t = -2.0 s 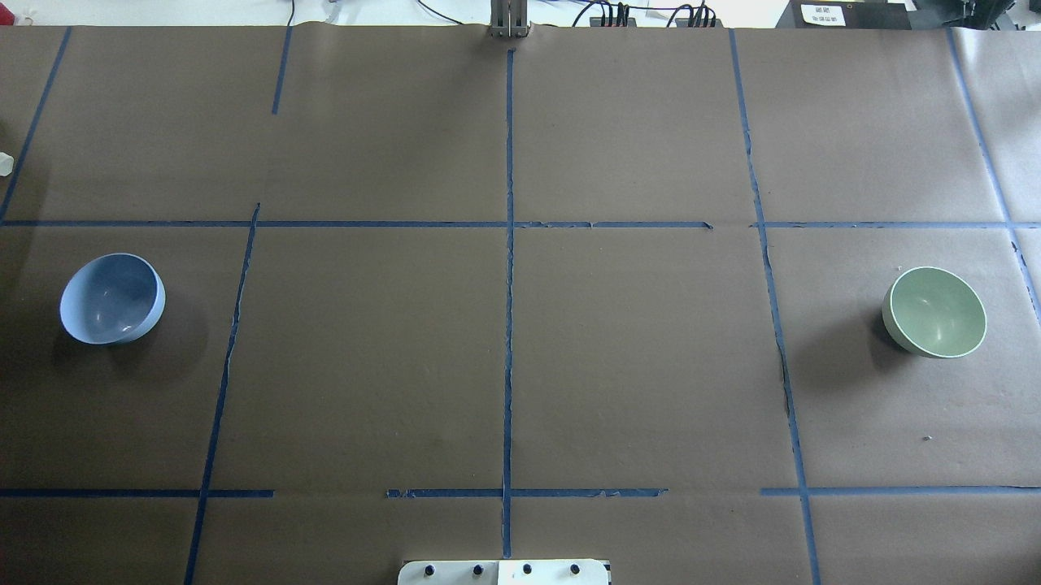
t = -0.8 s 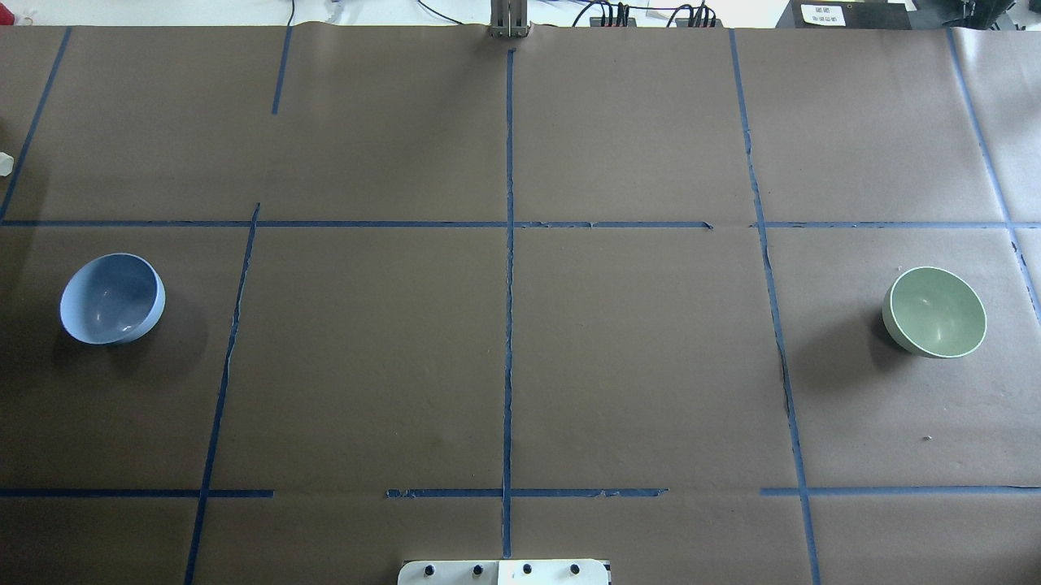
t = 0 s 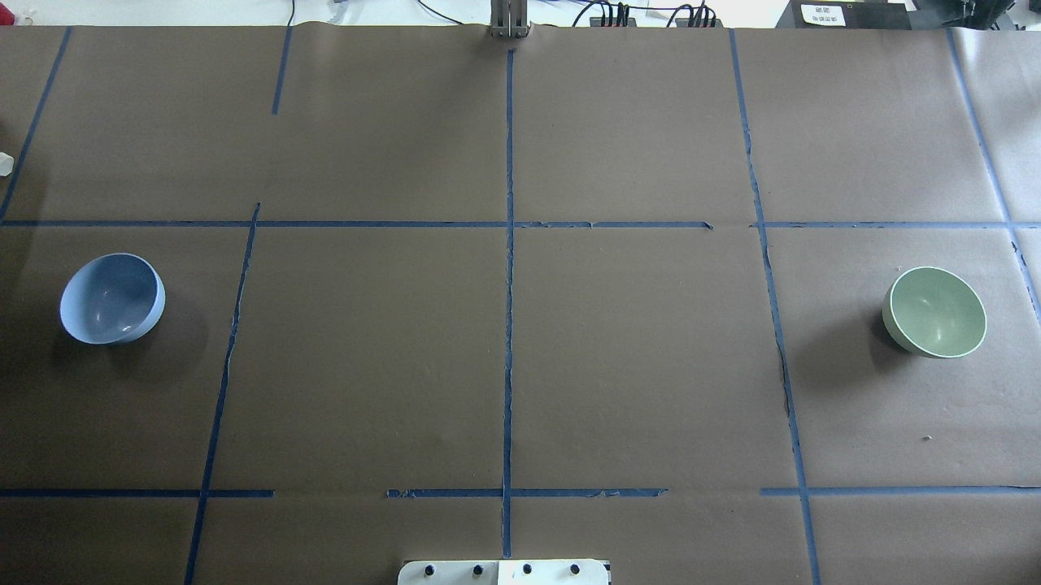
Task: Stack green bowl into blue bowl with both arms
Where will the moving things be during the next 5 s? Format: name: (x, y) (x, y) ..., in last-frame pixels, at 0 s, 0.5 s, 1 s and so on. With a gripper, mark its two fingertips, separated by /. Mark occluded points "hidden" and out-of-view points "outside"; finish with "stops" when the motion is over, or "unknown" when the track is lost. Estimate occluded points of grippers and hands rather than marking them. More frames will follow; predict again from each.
blue bowl: (112, 299) (112, 299) (112, 299) (112, 299) (114, 299) (152, 277) (224, 232) (379, 265) (489, 296) (501, 301) (507, 304)
robot's left gripper: outside outside outside/(45, 294) (32, 315)/(87, 303) (56, 318)/(98, 309) (92, 309)/(95, 308) (171, 259)/(174, 258) (366, 293)/(368, 292) (458, 327)/(460, 325) (465, 328)/(481, 320) (418, 279)/(474, 245)

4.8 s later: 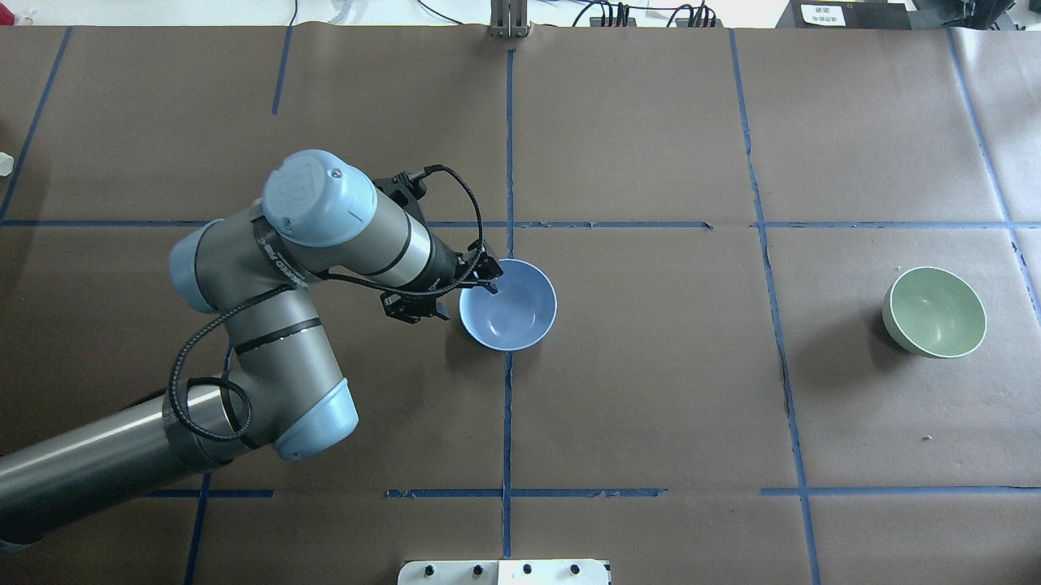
green bowl: (934, 312) (934, 312) (934, 312) (934, 312) (934, 312) (907, 284) (854, 229) (801, 182) (670, 183) (564, 223) (517, 272)
robot's left gripper: (449, 312)/(490, 290) (366, 239)/(427, 200) (269, 221)/(337, 184) (236, 212)/(306, 178) (233, 210)/(304, 176) (232, 210)/(303, 177) (203, 225)/(274, 198) (153, 222)/(224, 200) (120, 200)/(194, 186) (39, 175)/(116, 174) (6, 164)/(84, 165)
robot's right gripper: outside outside (985, 252)/(1036, 262) (948, 284)/(995, 294) (941, 299)/(985, 307) (948, 305)/(958, 307) (914, 269)/(916, 270) (820, 198)/(823, 199) (688, 199)/(690, 200) (584, 237)/(586, 238) (553, 281)/(556, 281)

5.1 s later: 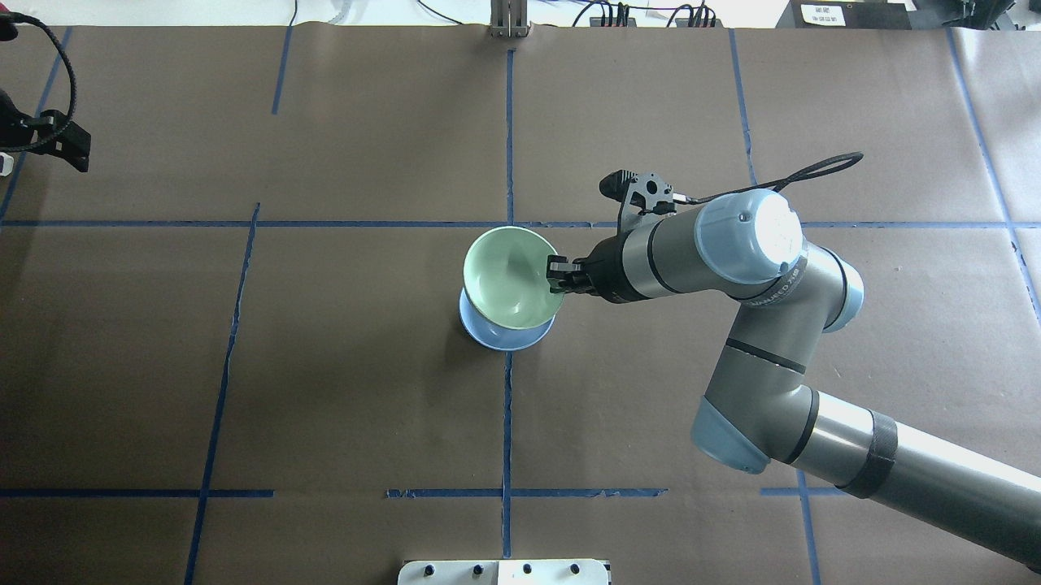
green bowl: (514, 278) (508, 283) (510, 296) stops
robot's left gripper: (6, 164)/(83, 164) (0, 162)/(79, 162) outside/(76, 164) outside/(67, 167) outside outside outside outside outside stops
robot's right gripper: (553, 283)/(555, 284) (540, 286)/(544, 287) (525, 266)/(567, 280) (549, 239)/(604, 257) (665, 212)/(721, 212) (872, 194)/(924, 179) (1025, 206)/outside outside outside outside outside

